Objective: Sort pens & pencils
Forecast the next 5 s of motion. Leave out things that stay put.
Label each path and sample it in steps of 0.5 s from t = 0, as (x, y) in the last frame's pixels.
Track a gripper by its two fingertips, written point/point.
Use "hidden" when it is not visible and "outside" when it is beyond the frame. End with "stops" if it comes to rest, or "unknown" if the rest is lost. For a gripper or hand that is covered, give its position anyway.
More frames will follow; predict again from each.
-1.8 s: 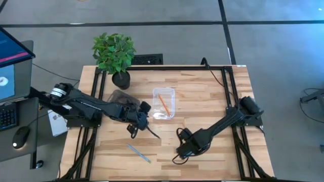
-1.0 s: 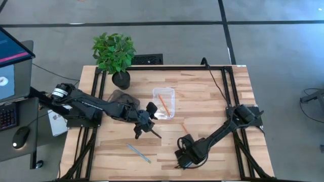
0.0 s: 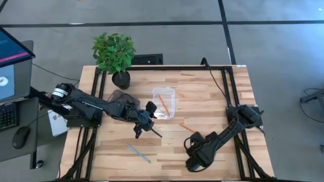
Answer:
orange pencil: (192, 130) (192, 130) (192, 130) (192, 130) (192, 130) (192, 130) (192, 131) (192, 132) (189, 133) (181, 133) (174, 133)
robot's left gripper: (157, 118)/(155, 122) (156, 118)/(154, 122) (156, 113)/(154, 118) (158, 112)/(156, 117) (160, 113)/(159, 118) (159, 114)/(158, 118) (159, 114)/(158, 118) (159, 113)/(158, 118) (159, 116)/(158, 121) (160, 123)/(158, 128) (159, 124)/(158, 129)
robot's right gripper: (199, 144)/(206, 139) (201, 139)/(208, 134) (199, 136)/(205, 131) (204, 138)/(211, 133) (203, 137)/(209, 132) (201, 140)/(206, 134) (200, 141)/(205, 136) (202, 140)/(203, 139) (201, 139)/(202, 138) (192, 135)/(192, 134) (182, 135)/(182, 134)

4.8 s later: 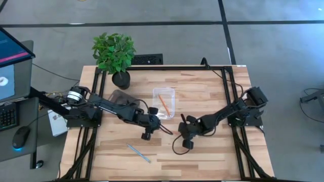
orange pencil: (175, 132) (173, 133) (172, 133) (171, 133) (170, 133) (170, 133) (170, 133) (170, 133) (167, 132) (161, 125) (163, 113)
robot's left gripper: (159, 124)/(158, 129) (159, 125)/(157, 130) (158, 126)/(157, 133) (158, 127)/(156, 135) (157, 127)/(155, 135) (157, 128)/(156, 135) (157, 131)/(157, 132) (156, 131)/(156, 131) (154, 128)/(154, 128) (150, 119)/(150, 119) (147, 101)/(147, 101)
robot's right gripper: (184, 135)/(184, 134) (181, 135)/(181, 134) (181, 135)/(181, 134) (180, 135)/(181, 134) (180, 135)/(180, 134) (180, 135)/(180, 134) (180, 135)/(180, 134) (179, 134)/(179, 133) (181, 134)/(181, 129) (194, 127)/(197, 121) (199, 123)/(203, 118)

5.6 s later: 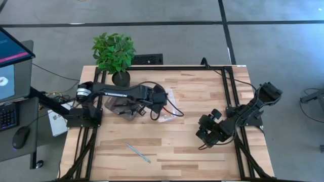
robot's left gripper: (153, 101)/(153, 101) (155, 99)/(154, 99) (156, 96)/(155, 96) (150, 104)/(150, 105) (149, 99)/(148, 100) (149, 95)/(149, 95) (148, 96)/(148, 97) (153, 98)/(153, 99) (155, 95)/(154, 96) (147, 103)/(147, 104) (145, 122)/(144, 123)
robot's right gripper: (198, 122)/(202, 117) (198, 122)/(202, 117) (197, 121)/(201, 116) (197, 121)/(201, 116) (197, 122)/(201, 117) (197, 122)/(201, 117) (197, 122)/(200, 117) (197, 122)/(200, 117) (197, 122)/(200, 117) (195, 121)/(199, 116) (180, 132)/(182, 125)

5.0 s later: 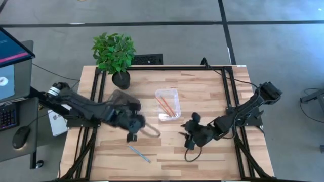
robot's left gripper: (145, 122)/(144, 123) (138, 141)/(138, 142) (127, 155)/(126, 157) (123, 153)/(123, 155) (124, 153)/(123, 154) (124, 153)/(123, 154) (126, 150)/(125, 151) stops
robot's right gripper: (180, 132)/(182, 125) (164, 146)/(165, 138) (151, 163)/(151, 155) (147, 167)/(148, 159) (146, 166)/(148, 159) (148, 165)/(150, 158) (150, 159)/(152, 152) (153, 155)/(155, 149) (153, 158)/(154, 151) (155, 156)/(155, 153) (156, 154)/(157, 153)

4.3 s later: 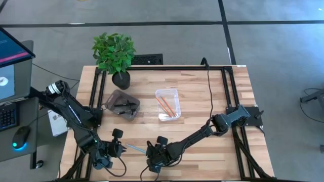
robot's left gripper: (127, 149)/(126, 151) (127, 149)/(126, 150) (127, 149)/(126, 151) (124, 148)/(124, 150) (124, 146)/(124, 149) (128, 142)/(127, 150) (126, 143)/(125, 148) (125, 142)/(124, 146) (125, 139)/(125, 145) (128, 134)/(127, 143) (127, 141)/(126, 150)
robot's right gripper: (153, 157)/(155, 151) (156, 154)/(156, 153) (158, 156)/(158, 155) (159, 158)/(160, 157) (158, 158)/(159, 158) (156, 157)/(156, 156) (154, 155)/(154, 154) stops

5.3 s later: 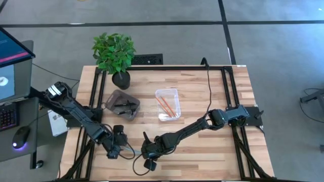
light blue pencil: (137, 152) (136, 152) (134, 151) (134, 152) (137, 149) (143, 139) (151, 117) (158, 96) (164, 103) (164, 106) (164, 107)
robot's left gripper: (125, 141)/(123, 150) (125, 140)/(123, 149) (123, 145)/(122, 148) (123, 147)/(123, 147) (126, 148)/(126, 148) (137, 137)/(137, 137) (146, 116)/(146, 116) (149, 91)/(149, 91) (149, 92)/(149, 92) stops
robot's right gripper: (151, 155)/(152, 154) (149, 155)/(149, 155) (148, 154)/(148, 154) (147, 155)/(147, 153) (158, 143)/(159, 141) (179, 136)/(180, 134) (187, 130)/(188, 128) (192, 124)/(193, 123) (192, 121)/(194, 120) stops

